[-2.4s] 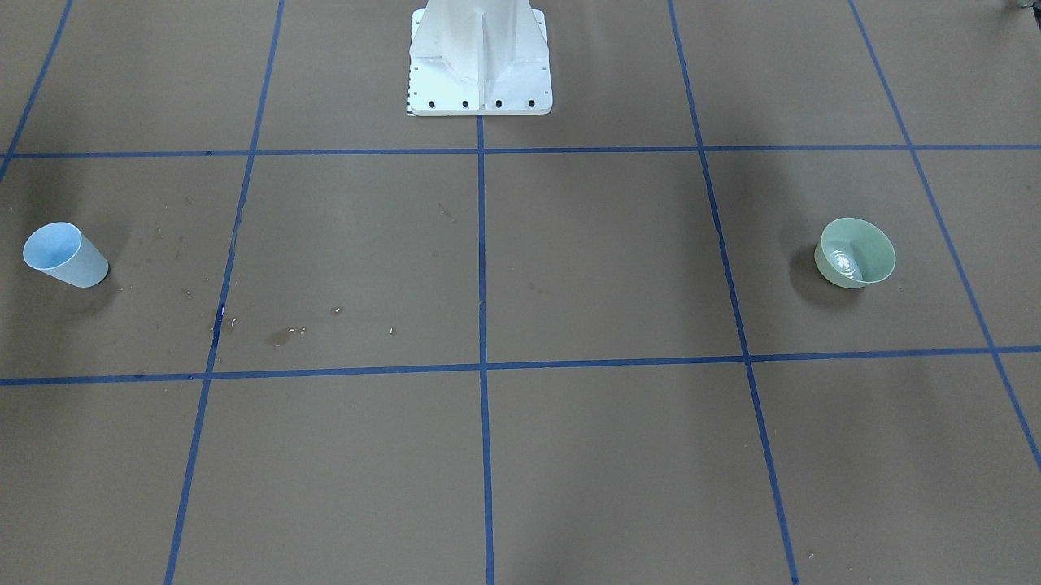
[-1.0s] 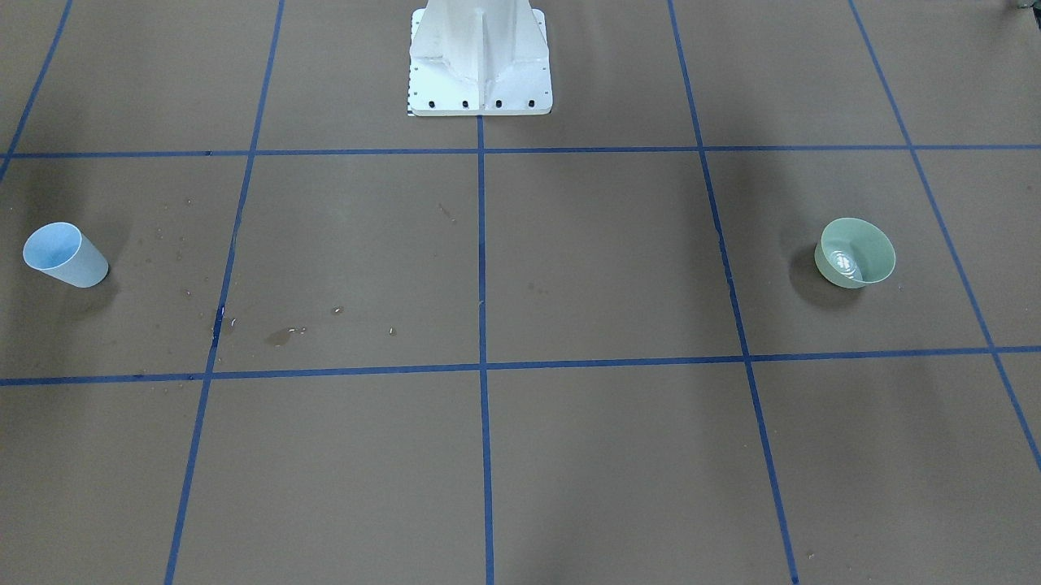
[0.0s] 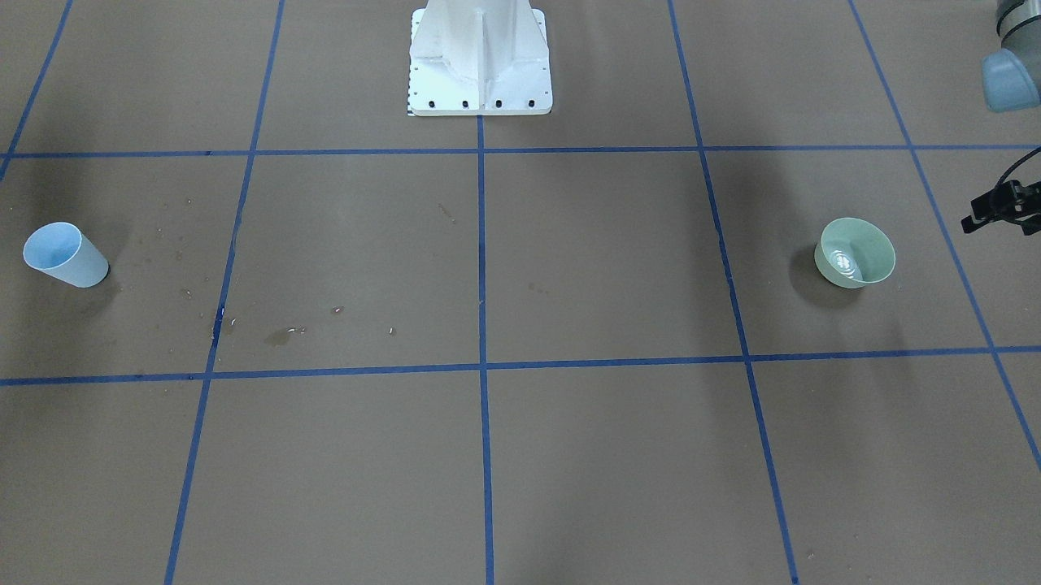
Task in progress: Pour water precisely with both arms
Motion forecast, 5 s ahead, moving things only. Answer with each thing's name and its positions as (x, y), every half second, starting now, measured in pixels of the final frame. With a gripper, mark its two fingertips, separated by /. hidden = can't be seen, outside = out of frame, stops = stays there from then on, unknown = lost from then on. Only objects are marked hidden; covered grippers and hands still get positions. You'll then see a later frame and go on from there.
pale green bowl: (856, 253) (856, 253) (856, 253) (835, 252) (744, 245) (652, 239) (538, 239) (490, 240) (484, 242) stops
robot's left gripper: (1024, 231)/(968, 228) (952, 251)/(901, 250) (920, 255)/(872, 254) (891, 256)/(875, 256) (839, 255)/(837, 255) (685, 240)/(684, 240) (551, 236)/(550, 236) (516, 238)/(515, 238) (513, 238)/(512, 238) (519, 236)/(502, 237) (541, 233)/(497, 234)

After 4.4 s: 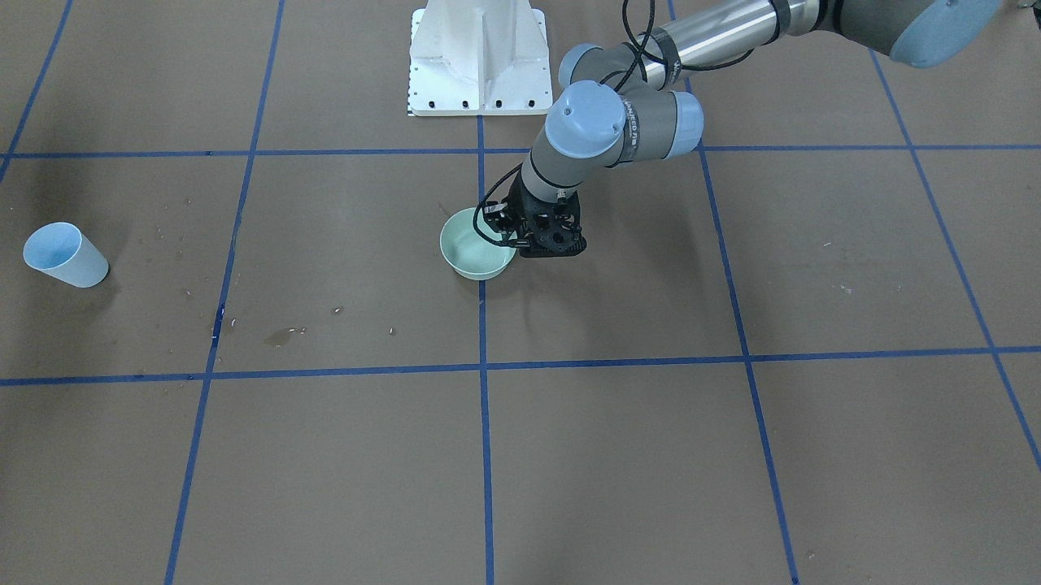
robot's left gripper: (518, 237)/(504, 237) (537, 233)/(494, 233) (558, 235)/(513, 237) (562, 238)/(517, 241) (565, 240)/(520, 243) stops
robot's right gripper: outside outside (2, 220)/outside (39, 193)/outside (53, 203)/outside (63, 205)/(8, 239) (79, 212)/(24, 247) (88, 231)/(34, 265) (95, 245)/(41, 279) stops

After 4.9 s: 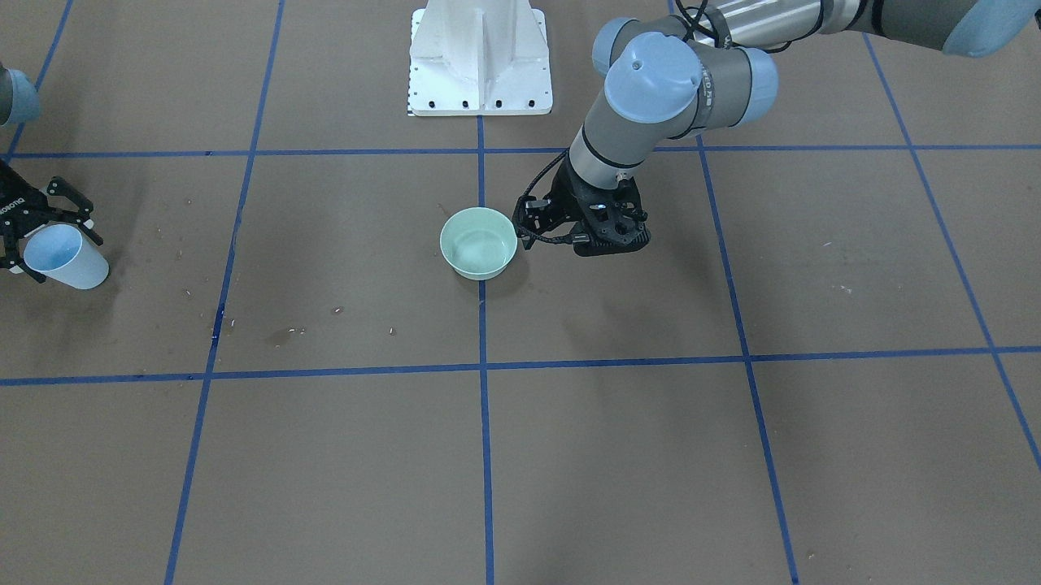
light blue cup: (67, 257) (94, 262) (122, 266) (150, 271) (291, 251) (366, 232) (426, 213) (445, 202) (438, 195) (431, 188) (427, 185)
robot's left gripper: (572, 241)/(527, 245) (572, 241)/(527, 244) (574, 238)/(528, 241) (602, 248)/(555, 251) (676, 277)/(629, 279) (719, 289)/(671, 291) (779, 298)/(731, 298) (870, 298)/(820, 295) (882, 298)/(832, 295) stops
robot's right gripper: (100, 245)/(47, 279) (100, 247)/(53, 278) (119, 250)/(79, 279) (179, 264)/(137, 293) (318, 252)/(277, 280) (420, 205)/(385, 229) (453, 203)/(423, 223) (459, 197)/(437, 217) (448, 191)/(429, 211) (439, 184)/(422, 204) (433, 184)/(417, 203)

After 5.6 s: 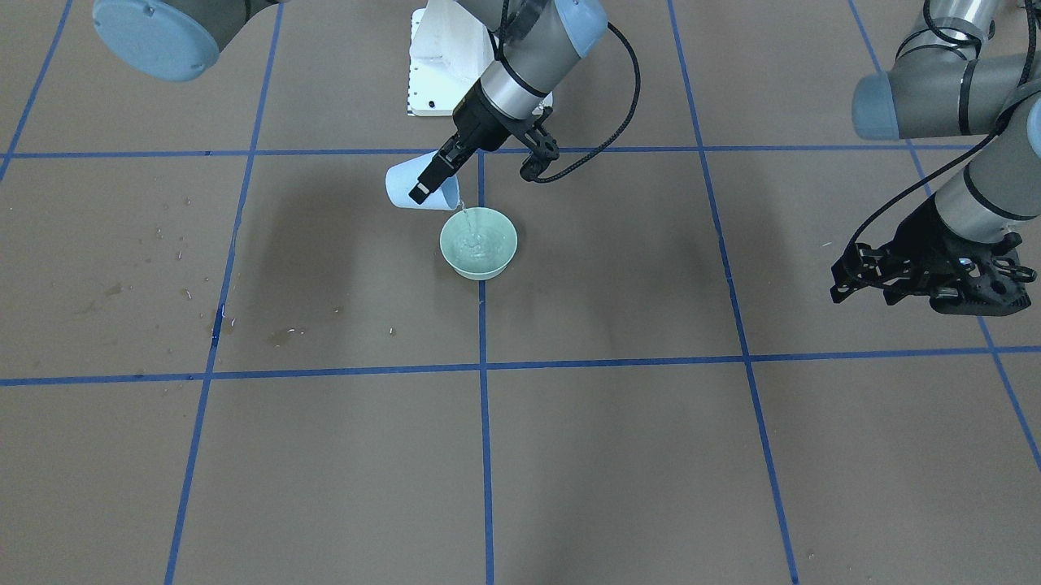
light blue cup: (423, 182) (401, 174) (358, 180) (270, 212) (149, 258) (52, 295) (25, 307) (37, 304) (50, 301) stops
robot's right gripper: (430, 179)/(414, 198) (410, 167)/(380, 179) (385, 182)/(341, 193) (308, 219)/(255, 228) (187, 258)/(129, 266) (86, 301)/(32, 310) (49, 309)/outside (54, 310)/(7, 324) (81, 302)/(36, 317) (88, 294)/(29, 314) (85, 281)/(23, 302)

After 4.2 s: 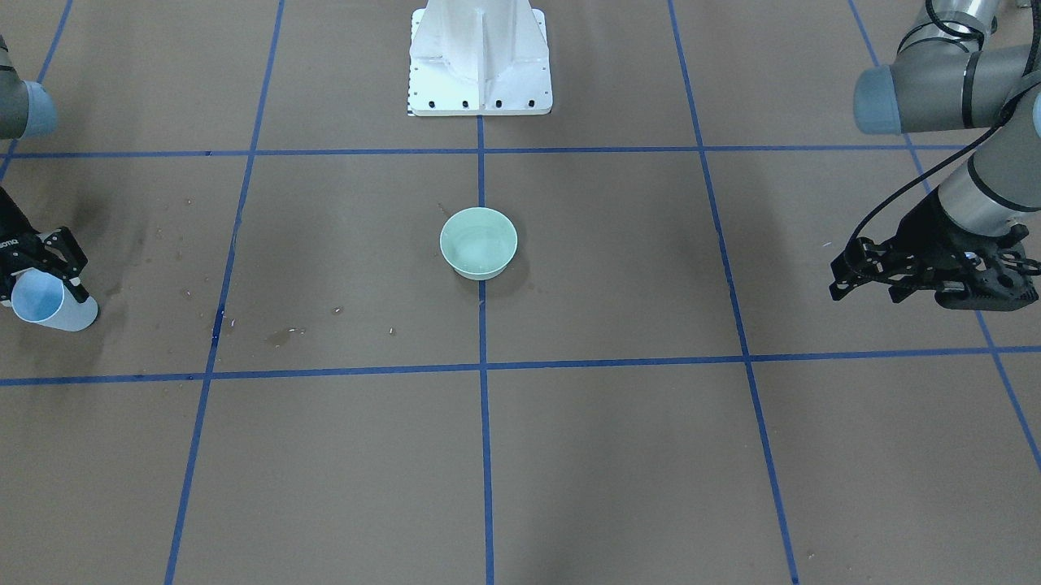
robot's left gripper: (890, 297)/(834, 294) (890, 297)/(834, 294) (890, 297)/(835, 294) (889, 294)/(833, 292) (794, 280)/(740, 281) (637, 242)/(586, 242) (557, 227)/(509, 226) (540, 233)/(498, 233) (536, 236)/(501, 236) (531, 239)/(503, 239) (514, 238)/(513, 238)
robot's right gripper: (84, 301)/(38, 316) (89, 293)/(27, 313) (81, 271)/(18, 292) (56, 251)/outside (2, 240)/outside outside outside outside stops

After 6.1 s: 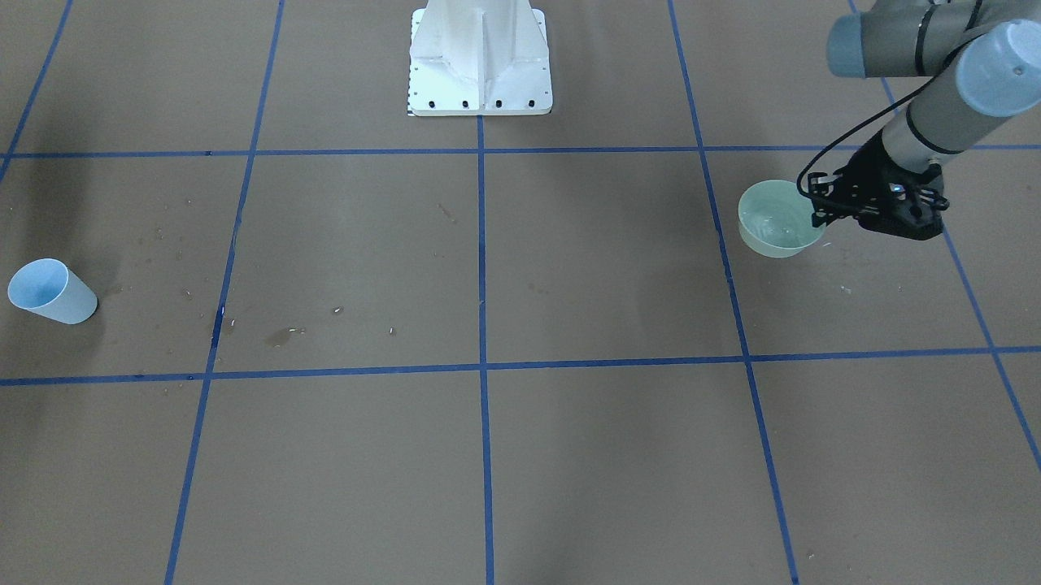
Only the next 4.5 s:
pale green bowl: (781, 218) (842, 237) (853, 245) (856, 251) stops
robot's left gripper: (812, 224)/(810, 224) (880, 243)/(878, 243) (890, 252)/(889, 252) (901, 257)/(883, 253) (960, 260)/(905, 251) outside/(1017, 243) outside outside outside outside

